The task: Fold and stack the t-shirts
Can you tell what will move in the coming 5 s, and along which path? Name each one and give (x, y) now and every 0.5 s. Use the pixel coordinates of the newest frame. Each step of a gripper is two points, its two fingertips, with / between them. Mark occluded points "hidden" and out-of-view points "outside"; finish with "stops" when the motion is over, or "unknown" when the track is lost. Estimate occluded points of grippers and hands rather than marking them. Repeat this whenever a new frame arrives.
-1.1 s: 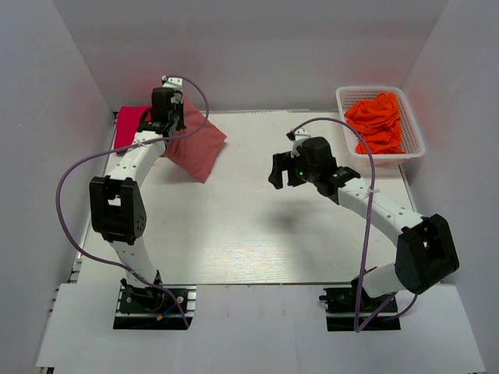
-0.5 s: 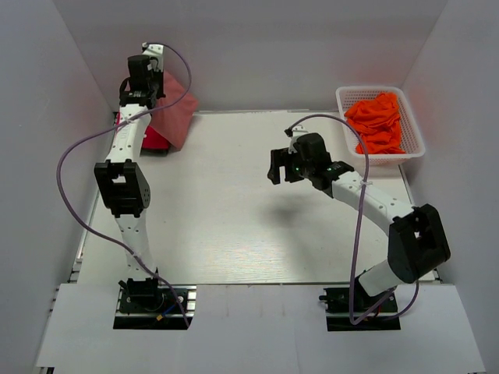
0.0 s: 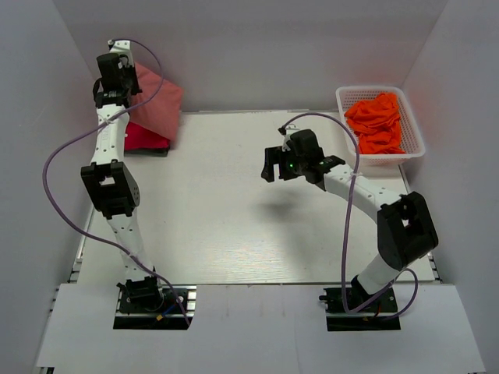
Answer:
folded pink t-shirt: (153, 103) (154, 116) (150, 121) (146, 123) stops
robot's left gripper: (134, 81)/(134, 81) (131, 100)/(131, 100) (121, 110)/(125, 109) (108, 109)/(131, 102) (133, 118)/(155, 109) (130, 114)/(150, 105) (132, 110)/(151, 103) (134, 112)/(153, 105) (140, 114)/(160, 108) (183, 119)/(204, 114) (191, 184)/(214, 179)
robot's right gripper: (262, 175)/(283, 170) (261, 175)/(281, 172) (259, 179)/(280, 176) (260, 181)/(281, 178) (257, 183)/(276, 180) (252, 191)/(270, 189) (249, 187)/(266, 184) (251, 187)/(268, 185) (251, 189)/(268, 186) (261, 194)/(279, 191) (285, 205)/(306, 204)

